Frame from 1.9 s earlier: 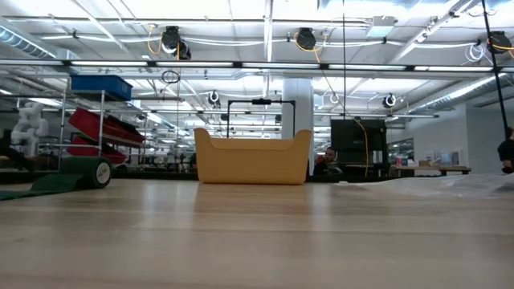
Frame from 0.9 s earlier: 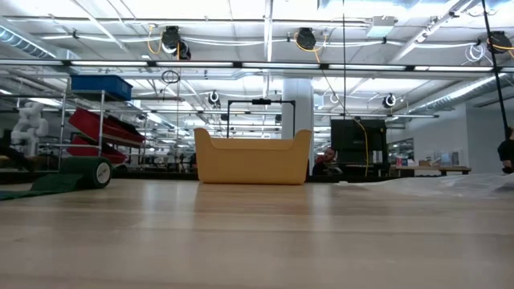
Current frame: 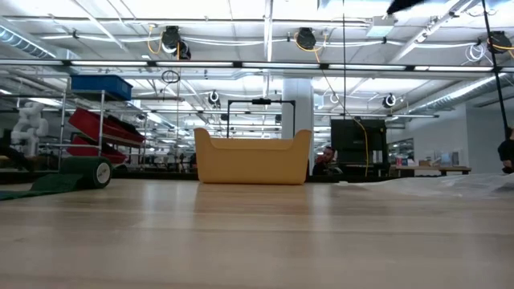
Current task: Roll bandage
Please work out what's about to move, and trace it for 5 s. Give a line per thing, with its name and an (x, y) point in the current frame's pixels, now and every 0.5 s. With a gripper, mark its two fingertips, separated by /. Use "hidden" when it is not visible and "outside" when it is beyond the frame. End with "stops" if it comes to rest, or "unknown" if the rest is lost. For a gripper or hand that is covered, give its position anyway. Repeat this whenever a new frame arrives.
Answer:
red bandage roll: hidden (295, 2) (247, 114) (213, 154) (187, 168) (163, 173) (143, 174) (136, 174) stops
left gripper: outside outside (242, 140)/(238, 135) (222, 157)/(219, 151) (197, 178)/(195, 170) (165, 130)/(162, 117) (145, 92)/(141, 75) outside outside outside outside
right gripper: (390, 12)/(388, 12) outside outside outside outside outside (398, 29)/(395, 28) (397, 89)/(394, 87) (408, 148)/(405, 145) (420, 182)/(416, 176) (427, 188)/(422, 177)

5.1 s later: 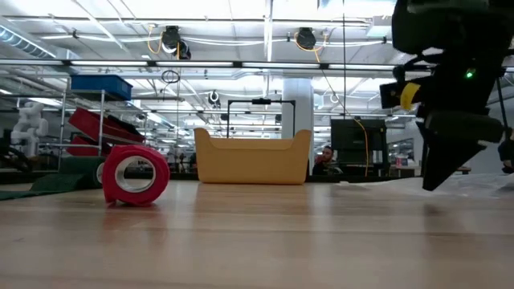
clear plastic bag: (440, 185) (437, 176) (433, 167) (430, 157) (434, 175) (437, 185) (438, 185) (436, 172) (425, 176) (413, 186) (403, 193)
right gripper: (429, 189)/(423, 177) (448, 173)/(441, 163) (468, 156)/(458, 149) (487, 140)/(475, 135) (425, 147)/(415, 140) (372, 186)/(363, 172) (369, 201)/(364, 190) (382, 172)/(377, 167) (408, 145)/(396, 142) (437, 120)/(415, 119) (464, 121)/(429, 118)

